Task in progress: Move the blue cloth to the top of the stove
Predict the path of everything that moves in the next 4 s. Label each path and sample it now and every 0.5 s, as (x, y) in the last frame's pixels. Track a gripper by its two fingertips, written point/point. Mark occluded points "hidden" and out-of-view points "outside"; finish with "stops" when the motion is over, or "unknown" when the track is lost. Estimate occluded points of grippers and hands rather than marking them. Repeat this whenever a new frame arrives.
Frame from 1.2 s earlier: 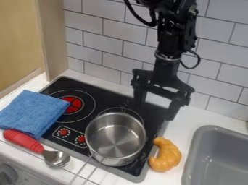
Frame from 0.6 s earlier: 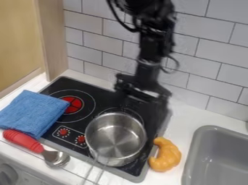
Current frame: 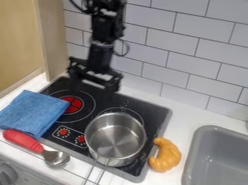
blue cloth: (31, 113) (31, 113) (32, 111) (36, 107) (50, 102) (71, 96) (92, 90) (95, 91) (96, 92)
black robot gripper: (74, 94)/(104, 106) (18, 110)/(49, 121) (4, 110)/(33, 121) (11, 109)/(38, 119) (28, 104)/(55, 114) (50, 99)/(77, 108) (73, 94)/(99, 102) (75, 89)/(103, 96) (76, 85)/(105, 92)

